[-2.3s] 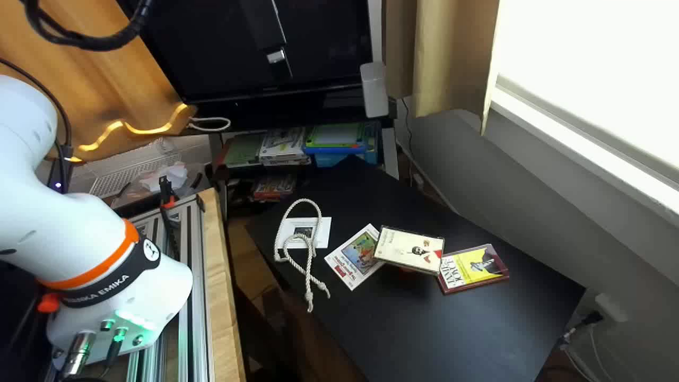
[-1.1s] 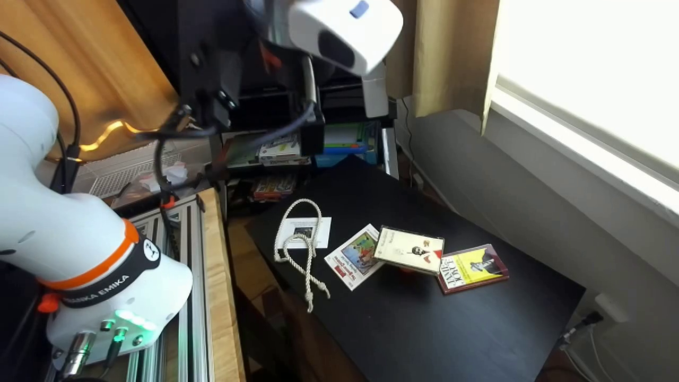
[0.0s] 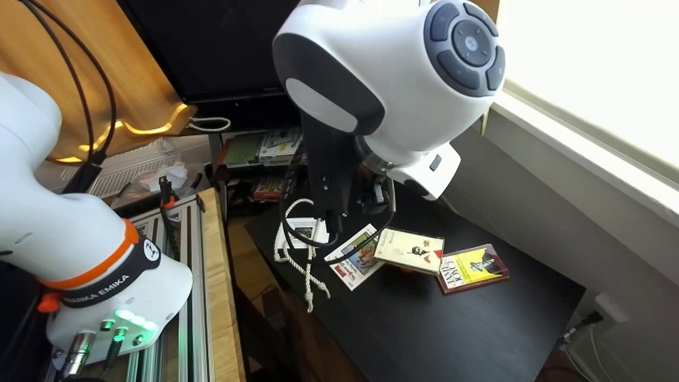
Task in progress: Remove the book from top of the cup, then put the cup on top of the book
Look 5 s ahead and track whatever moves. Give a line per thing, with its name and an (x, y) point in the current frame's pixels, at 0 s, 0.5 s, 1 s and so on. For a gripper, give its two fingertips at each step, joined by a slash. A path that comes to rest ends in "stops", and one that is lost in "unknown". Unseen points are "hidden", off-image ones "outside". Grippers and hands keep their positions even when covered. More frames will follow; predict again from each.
gripper: (361, 201)/(353, 156) (368, 249)/(368, 204) (388, 265)/(387, 224) (406, 279)/(404, 241) (410, 277)/(408, 239) (422, 277)/(422, 241) (422, 282)/(423, 248) (424, 285)/(422, 252) (428, 281)/(425, 250) (430, 280)/(426, 251) (426, 270)/(424, 250)

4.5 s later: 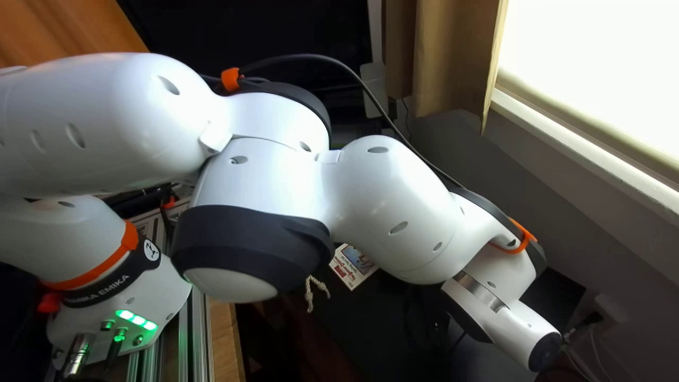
gripper: (430, 279)/(426, 251) (426, 270)/(424, 250) (427, 260)/(426, 253) (428, 255)/(427, 249) (431, 250)/(431, 244) (437, 253)/(436, 247) (438, 258)/(438, 252) (427, 279)/(427, 272) (419, 302)/(419, 295) (415, 315)/(415, 307) (420, 334)/(418, 322)

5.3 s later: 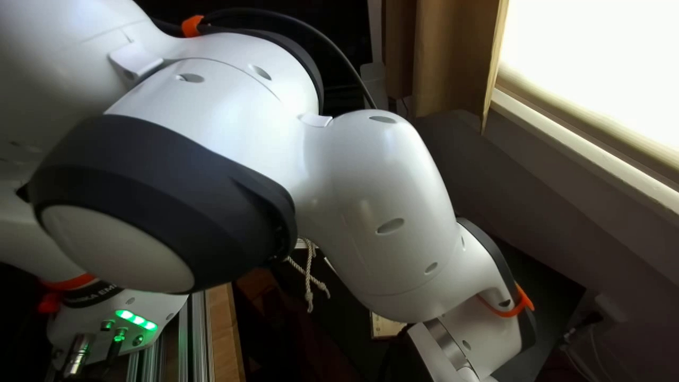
gripper: (422, 345)/(419, 322) (422, 363)/(417, 322) (418, 324)/(413, 284) (408, 287)/(403, 252) (412, 282)/(406, 249) (410, 283)/(403, 256) (411, 280)/(408, 271) (415, 273)/(415, 271) (420, 275)/(420, 273) (410, 296)/(410, 294) (404, 310)/(404, 308)

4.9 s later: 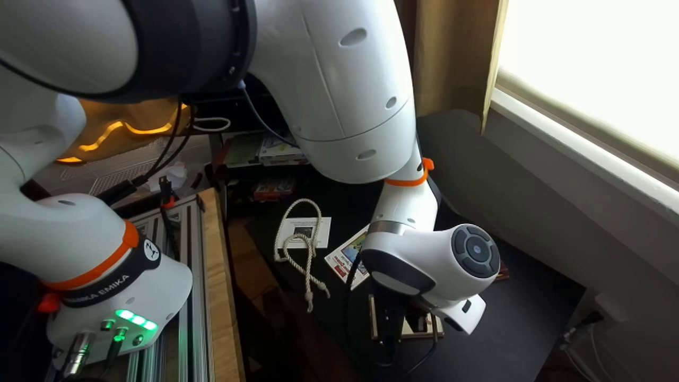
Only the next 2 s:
gripper: (404, 309)/(404, 307) (402, 318)/(402, 316) (408, 326)/(406, 314) (417, 326)/(410, 290) (416, 313)/(410, 270)

